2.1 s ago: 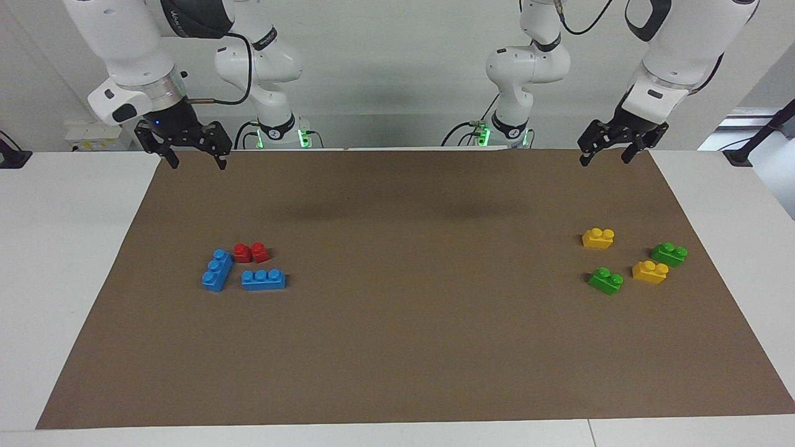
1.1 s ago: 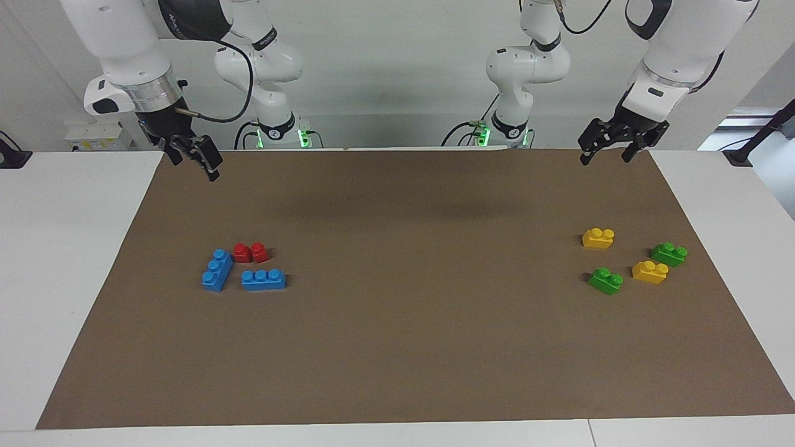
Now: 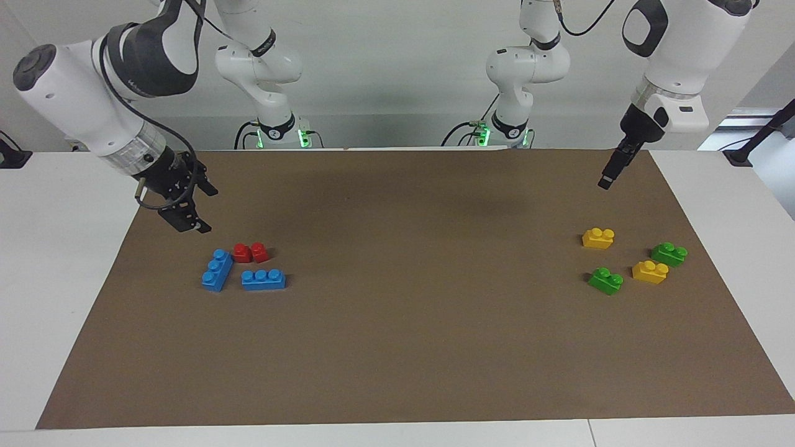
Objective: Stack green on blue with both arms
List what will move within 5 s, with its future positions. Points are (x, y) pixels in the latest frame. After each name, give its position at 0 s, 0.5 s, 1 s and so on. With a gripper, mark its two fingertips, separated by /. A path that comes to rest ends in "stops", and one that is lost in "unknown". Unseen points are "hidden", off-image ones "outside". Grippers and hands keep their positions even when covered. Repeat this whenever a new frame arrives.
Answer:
robot's left gripper: (606, 186)/(621, 165) (609, 208)/(619, 185) (610, 239)/(618, 214) (615, 260)/(622, 233) (620, 286)/(627, 258) (622, 298)/(628, 270) (619, 301)/(624, 274) (612, 301)/(617, 274) (612, 301)/(617, 274) (612, 298)/(616, 278) (614, 296)/(617, 282)
robot's right gripper: (214, 197)/(208, 231) (227, 233)/(220, 268) (246, 244)/(242, 278) (248, 245)/(245, 278) (247, 252)/(243, 284) (251, 254)/(246, 286) (251, 258)/(245, 290) (254, 264)/(246, 295) (253, 267)/(245, 298) (258, 275)/(253, 296) (256, 276)/(251, 296)

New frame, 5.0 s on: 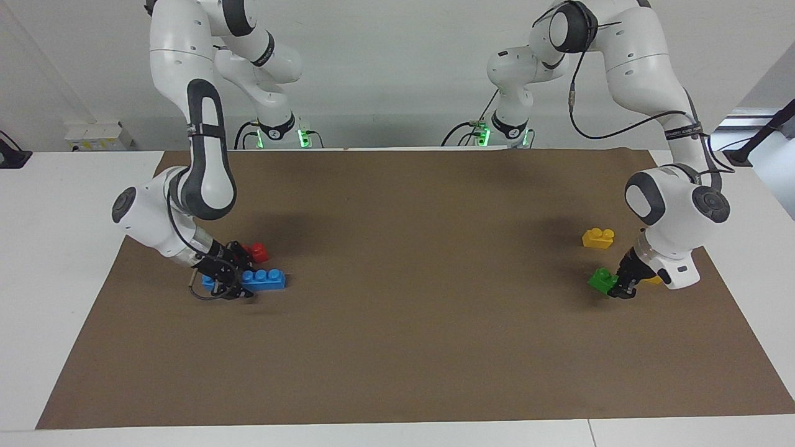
blue three-stud brick: (263, 281) (265, 284) (275, 276) (328, 248) (394, 224) (425, 222) (422, 229) (416, 237) stops
green two-stud brick: (605, 282) (606, 281) (608, 272) (591, 258) (561, 243) (525, 229) (481, 222) (447, 216) (433, 217) (429, 220) (428, 221)
robot's left gripper: (614, 296)/(617, 282) (614, 294)/(616, 285) (622, 284)/(624, 274) (604, 272)/(604, 261) (578, 249)/(577, 238) (542, 241)/(539, 229) (491, 232)/(489, 221) (460, 224)/(457, 214) (442, 223)/(440, 214) (439, 229)/(436, 219) (439, 229)/(436, 220)
robot's right gripper: (256, 276)/(251, 296) (259, 281)/(256, 293) (260, 278)/(258, 290) (317, 248)/(318, 259) (395, 223)/(397, 234) (415, 219)/(417, 229) (413, 227)/(415, 237) (406, 234)/(406, 244) stops

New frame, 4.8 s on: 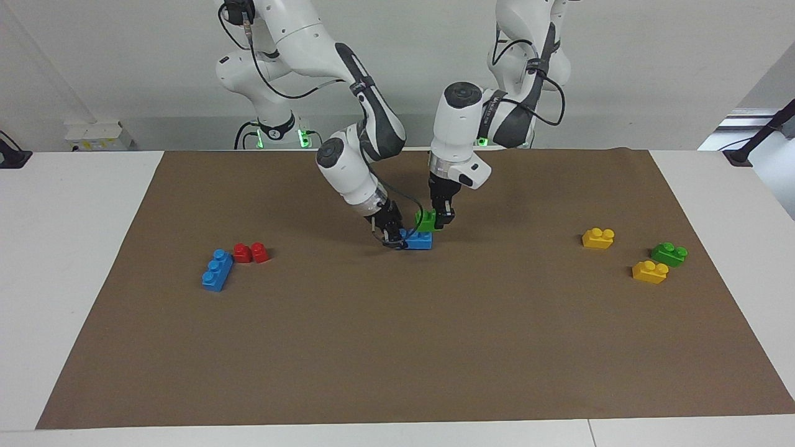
robot's left gripper: (439, 229)/(436, 220) (439, 231)/(437, 222) (434, 232)/(432, 223) (434, 234)/(431, 225) (431, 239)/(430, 230) (433, 242)/(430, 227) (445, 244)/(439, 219) (474, 250)/(469, 223) (501, 256)/(502, 229) (526, 255)/(534, 229) (554, 245)/(570, 219)
robot's right gripper: (406, 238)/(406, 247) (405, 238)/(405, 248) (407, 238)/(407, 248) (407, 238)/(407, 248) (407, 238)/(408, 248) (407, 238)/(407, 248) (406, 238)/(407, 249) (405, 238)/(405, 251) (391, 245)/(389, 261) (372, 245)/(371, 264) (340, 229)/(342, 255)

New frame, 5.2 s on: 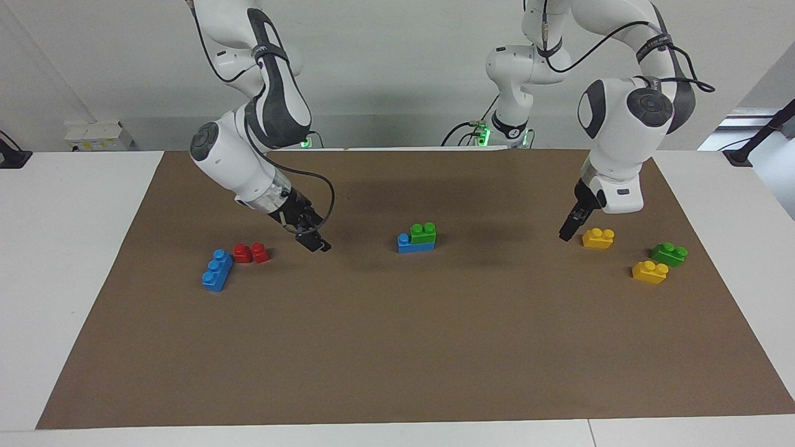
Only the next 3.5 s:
robot's left gripper: (568, 238)/(585, 214) (603, 219)/(622, 200) (614, 196)/(642, 182) (606, 177)/(642, 170) (600, 169)/(639, 165) (606, 167)/(647, 162) stops
robot's right gripper: (320, 225)/(327, 248) (281, 214)/(304, 231) (246, 203)/(279, 209) (209, 184)/(250, 182) (187, 172)/(230, 170) (183, 172)/(227, 170) (175, 171)/(219, 171) (174, 172)/(218, 172)

